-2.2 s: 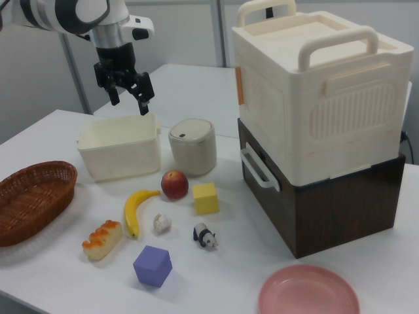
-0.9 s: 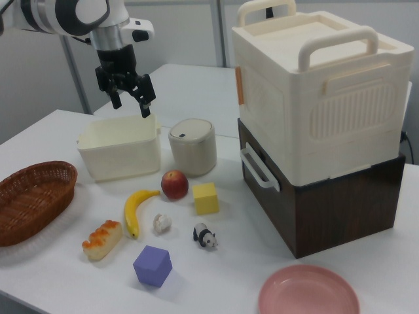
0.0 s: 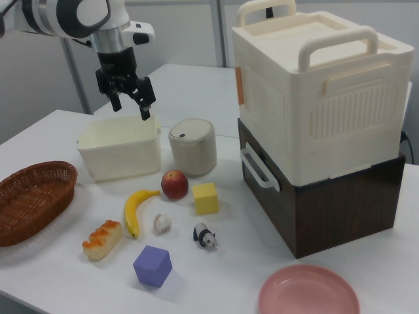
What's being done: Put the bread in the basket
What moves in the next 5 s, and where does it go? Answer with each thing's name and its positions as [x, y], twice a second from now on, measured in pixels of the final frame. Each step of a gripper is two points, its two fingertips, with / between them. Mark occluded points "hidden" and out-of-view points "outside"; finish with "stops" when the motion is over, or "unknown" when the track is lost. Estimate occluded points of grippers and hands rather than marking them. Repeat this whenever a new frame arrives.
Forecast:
gripper: [146, 118]/[119, 111] [146, 118]/[119, 111] [146, 119]/[119, 112] [122, 144]/[95, 137] [100, 174]/[72, 168] [98, 197]/[72, 189] [105, 214]/[80, 205] [110, 227]/[85, 219] [117, 234]/[92, 226] [121, 240]/[95, 234] [115, 242]/[104, 240]

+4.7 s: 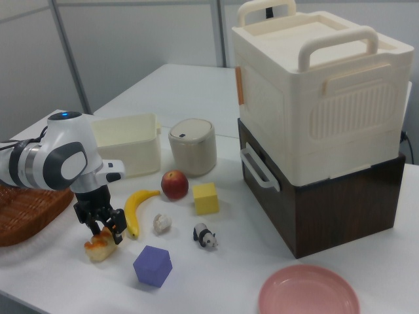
toasted bread loaf: [104, 241] [109, 234] [107, 224] [85, 203] [63, 183] [46, 175] [36, 186] [25, 196] [19, 203] stops
gripper: [119, 242]/[99, 237] [112, 241]/[108, 240] [119, 217]/[115, 216] [116, 178]/[113, 177] [76, 167]/[72, 167] [35, 174]/[32, 174] [10, 189]/[6, 189] [18, 193]/[13, 193] [27, 188]/[2, 189] [65, 155]/[44, 154] [123, 128]/[104, 125]

